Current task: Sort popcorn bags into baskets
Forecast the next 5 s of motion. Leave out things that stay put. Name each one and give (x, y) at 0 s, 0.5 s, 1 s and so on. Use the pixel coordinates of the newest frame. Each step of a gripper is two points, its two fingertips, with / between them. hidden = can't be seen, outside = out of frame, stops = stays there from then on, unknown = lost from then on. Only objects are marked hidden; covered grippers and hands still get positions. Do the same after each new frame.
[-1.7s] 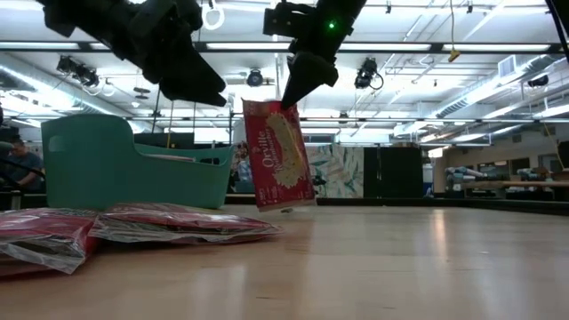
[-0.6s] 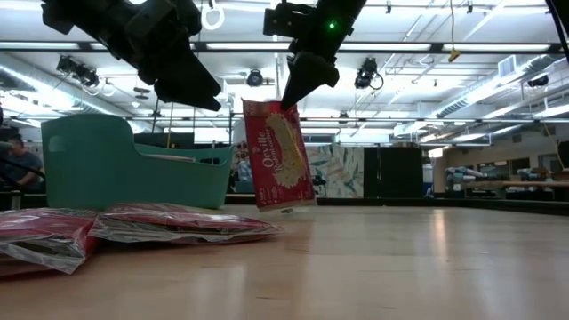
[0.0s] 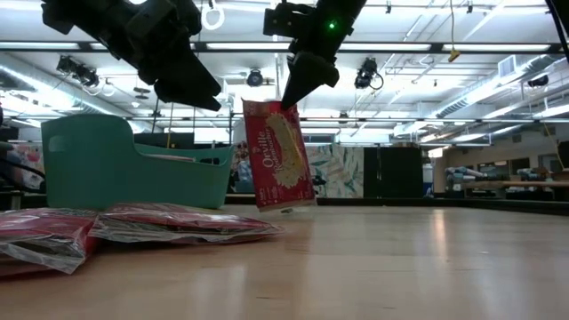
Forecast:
red popcorn bag: (278, 155) (278, 154) (277, 154) (273, 152) (266, 150) (256, 147) (241, 139) (219, 121) (188, 104) (162, 93) (157, 102)
robot's left gripper: (219, 106)/(221, 93) (219, 106)/(221, 92) (219, 106)/(221, 92) (220, 106)/(222, 92) (239, 110)/(248, 100) (244, 119)/(253, 116) (246, 112)/(246, 112) (216, 74)/(216, 74) (182, 53)/(182, 53) (173, 60)/(173, 59) (173, 71)/(173, 71)
robot's right gripper: (282, 107)/(282, 107) (282, 107)/(282, 107) (280, 106)/(280, 106) (280, 108)/(280, 108) (270, 102)/(270, 102) (264, 98)/(264, 98) (264, 97)/(265, 97) (300, 90)/(300, 89) (324, 130)/(324, 128) (328, 125)/(328, 124) (323, 138)/(323, 137)

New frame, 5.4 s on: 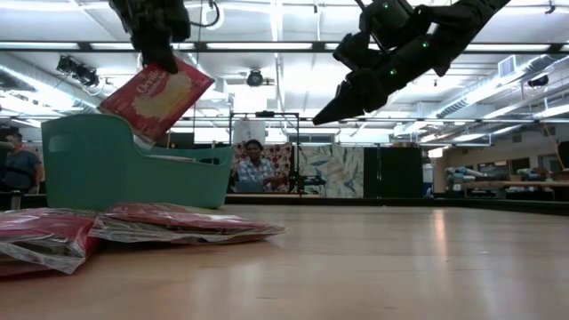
red popcorn bag: (156, 102) (135, 109) (132, 129) (139, 154) stops
red popcorn bag: (183, 223) (183, 223) (183, 223) (183, 223) (183, 223) (183, 223) (183, 223) (183, 223) (193, 220) (240, 208) (272, 210)
robot's left gripper: (174, 75)/(174, 74) (161, 86)/(161, 85) (149, 116)/(149, 111) (184, 85)/(188, 75) (193, 60)/(188, 46) (199, 38)/(188, 26) (177, 37)/(160, 24) (177, 44)/(159, 29) (176, 47)/(157, 32) (174, 52)/(155, 35) (174, 56)/(156, 38)
robot's right gripper: (312, 122)/(311, 121) (317, 131)/(317, 130) (315, 126)/(314, 126) (312, 120)/(312, 120) (303, 94)/(302, 95) (273, 85)/(275, 88) (222, 130)/(227, 132) (180, 135)/(187, 137) (178, 199)/(184, 198) (274, 217)/(278, 211) (292, 162)/(296, 158)

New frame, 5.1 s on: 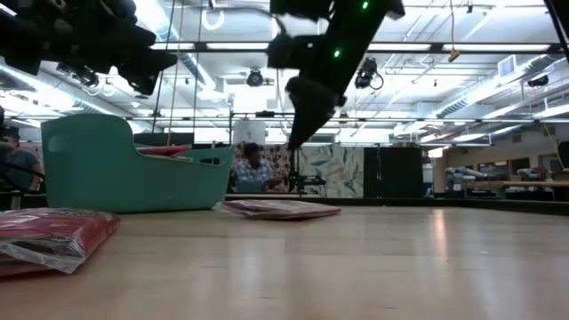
red popcorn bag: (278, 210) (278, 210) (278, 210) (278, 210) (278, 210) (278, 206) (278, 202) (278, 196) (280, 189) (280, 188) (280, 184)
robot's left gripper: (175, 57)/(158, 40) (184, 59)/(172, 45) (187, 50)/(176, 39) (187, 48)/(176, 38) (187, 48)/(176, 38) (187, 49)/(176, 39) (187, 49)/(176, 39) (187, 50)/(176, 39) (206, 78)/(197, 71) (229, 98)/(222, 93) (237, 116)/(226, 111)
robot's right gripper: (291, 150)/(294, 147) (292, 171)/(291, 166) (282, 166)/(278, 152) (280, 213)/(272, 185) (292, 224)/(285, 205) (299, 220)/(299, 219) (296, 183)/(296, 183) (303, 179)/(303, 179) (304, 166)/(304, 165) (303, 163)/(303, 163) (308, 162)/(308, 161)

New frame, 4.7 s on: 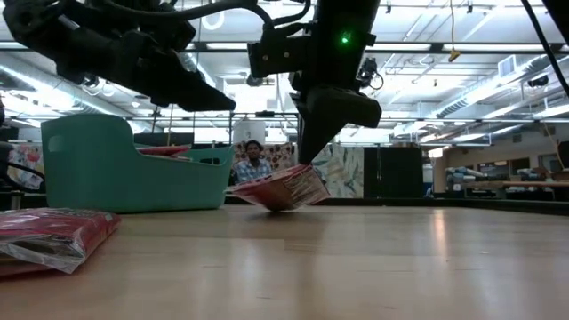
red popcorn bag: (280, 188) (280, 181) (279, 174) (280, 170) (280, 165) (281, 161) (266, 161) (264, 156) (266, 156) (269, 156) (276, 120)
robot's left gripper: (235, 104)/(227, 99) (238, 115)/(226, 110) (237, 115)/(221, 108) (257, 129)/(245, 130) (271, 132)/(268, 143) (269, 138)/(269, 141) (259, 139)/(258, 140) (255, 132)/(255, 133) (255, 132)/(254, 132) (251, 130)/(248, 134) (213, 101)/(208, 102)
robot's right gripper: (304, 163)/(304, 162) (300, 147)/(299, 147) (294, 136)/(295, 136) (294, 120)/(294, 119) (290, 116)/(290, 116) (282, 108)/(283, 108) (308, 118)/(309, 113) (297, 158)/(298, 146) (280, 165)/(282, 159) (281, 163)/(282, 160) (291, 128)/(291, 126)

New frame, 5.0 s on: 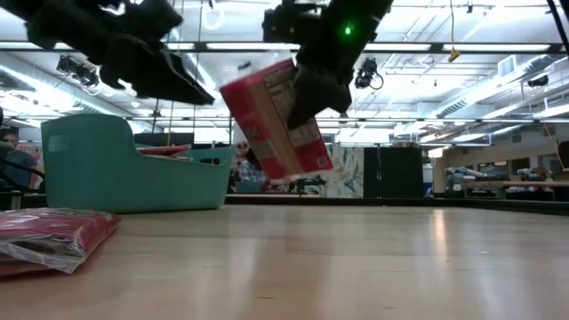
red popcorn bag: (276, 120) (240, 89) (207, 60) (187, 45) (183, 61) (171, 97) (160, 133) (155, 148) stops
robot's left gripper: (213, 101)/(208, 102) (187, 63)/(182, 58) (162, 35)/(156, 26) (147, 14)/outside outside outside outside (147, 44)/(133, 31) (168, 67)/(155, 54) (172, 63)/(156, 48) (203, 92)/(186, 84)
robot's right gripper: (291, 128)/(291, 126) (251, 87)/(252, 85) (222, 64)/(223, 62) (194, 36)/(195, 35) (198, 69)/(199, 67) (175, 107)/(175, 104) (169, 117)/(173, 108) (191, 112)/(191, 108) (265, 129)/(263, 124) (300, 141)/(298, 135) (312, 149)/(312, 143)

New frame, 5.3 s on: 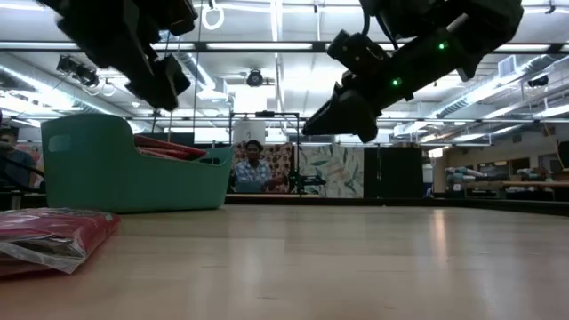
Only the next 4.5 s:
red popcorn bag: (37, 240) (37, 240) (93, 232) (155, 223) (172, 221) (191, 221) (222, 220) (219, 219) (222, 217) (229, 216)
robot's left gripper: (174, 106)/(151, 83) (18, 110)/outside outside (170, 181)/(156, 175) (155, 195)/(145, 194) (197, 212)/(184, 219) (220, 192)/(210, 198) (203, 210)/(190, 217) (218, 212)/(205, 220) (218, 183)/(205, 187)
robot's right gripper: (303, 134)/(305, 128) (293, 122)/(294, 118) (289, 115)/(290, 112) (296, 121)/(295, 116) (311, 115)/(306, 109) (281, 177)/(276, 160) (298, 197)/(281, 175) (292, 227)/(267, 190) (280, 221)/(260, 193) (271, 209)/(270, 208)

